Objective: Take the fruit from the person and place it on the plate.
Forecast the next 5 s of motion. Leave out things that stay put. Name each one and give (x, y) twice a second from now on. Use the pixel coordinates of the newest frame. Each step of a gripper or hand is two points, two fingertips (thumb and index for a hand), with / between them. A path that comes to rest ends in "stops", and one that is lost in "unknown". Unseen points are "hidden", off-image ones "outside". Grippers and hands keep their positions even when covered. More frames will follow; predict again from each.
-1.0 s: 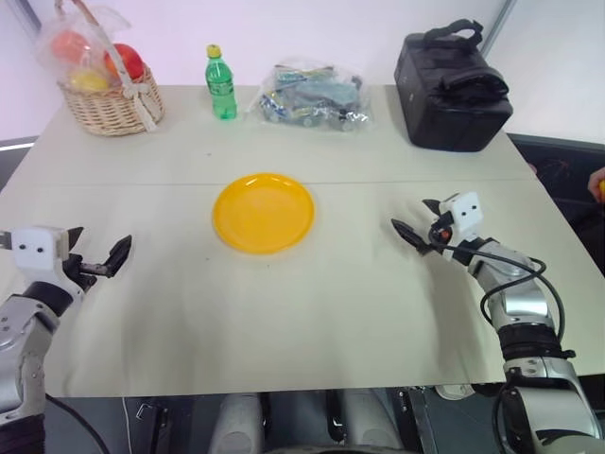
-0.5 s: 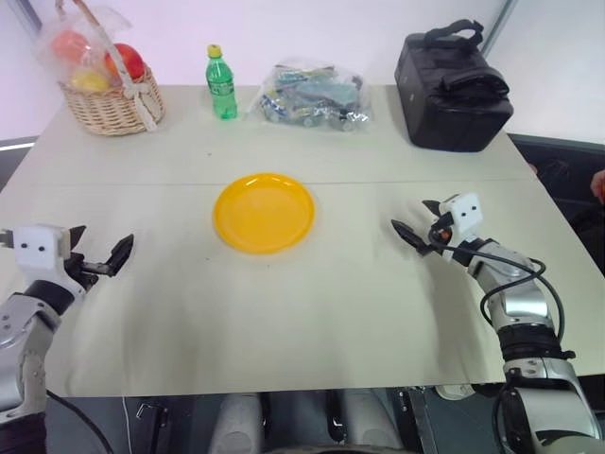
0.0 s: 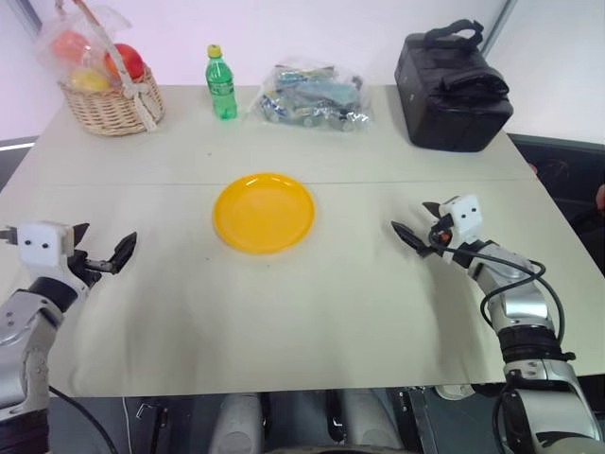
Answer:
yellow-red peach: hidden hidden hidden (370, 114) (373, 117) (380, 120) (382, 120) (379, 119) (389, 125) (310, 166) (290, 186)
left gripper: (90, 223)/(136, 232) (89, 220)/(136, 230) (89, 216)/(136, 225) (90, 211)/(137, 221) (107, 192)/(148, 211) (136, 178)/(168, 208) (144, 184)/(175, 213) (142, 191)/(174, 219) (141, 194)/(175, 221) (133, 238)/(167, 263) (140, 238)/(175, 262)
right gripper: (391, 221)/(422, 202) (391, 220)/(422, 201) (391, 220)/(422, 201) (391, 220)/(422, 201) (395, 207)/(428, 187) (399, 169)/(434, 148) (386, 141)/(418, 118) (372, 134)/(403, 107) (367, 128)/(400, 101) (288, 171)/(320, 148) (271, 192)/(298, 169)
person's hand: outside outside outside (374, 95)/(337, 121) (379, 96)/(340, 124) (384, 98)/(347, 129) (384, 95)/(350, 131) (377, 84)/(346, 129) (380, 74)/(350, 131) (464, 134)/(473, 148) (497, 144)/(507, 156)

